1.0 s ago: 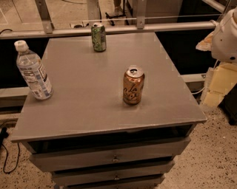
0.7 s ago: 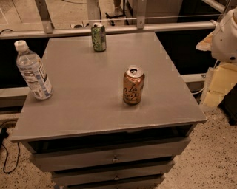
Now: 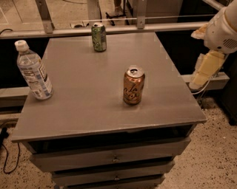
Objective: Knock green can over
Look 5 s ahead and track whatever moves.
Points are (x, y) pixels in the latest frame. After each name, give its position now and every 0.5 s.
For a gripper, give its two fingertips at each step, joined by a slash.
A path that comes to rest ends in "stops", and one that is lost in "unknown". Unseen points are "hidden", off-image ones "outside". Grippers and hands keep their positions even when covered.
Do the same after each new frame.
robot gripper: (193, 87)/(192, 35) (176, 70)/(178, 25) (158, 58)/(162, 16) (138, 52)/(146, 15) (122, 48)/(133, 17) (110, 46)/(125, 20) (103, 46)/(121, 22) (97, 45)/(114, 24) (93, 45)/(109, 25) (90, 42)/(103, 27) (90, 38)/(97, 31)

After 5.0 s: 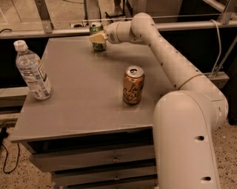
green soda can: (98, 37) (103, 30) (105, 23) (111, 24) (119, 32) (124, 41) (123, 47) (117, 50) (113, 54) (96, 60) (96, 58)
robot gripper: (90, 38)/(97, 31) (95, 33)/(102, 25) (97, 25)/(104, 18) (103, 28)/(109, 20) (111, 38)/(116, 28) (119, 48)/(122, 38) (118, 54)/(121, 43) (114, 58)/(117, 47) (111, 62)/(113, 51) (112, 64)/(107, 35) (114, 62)/(109, 32)

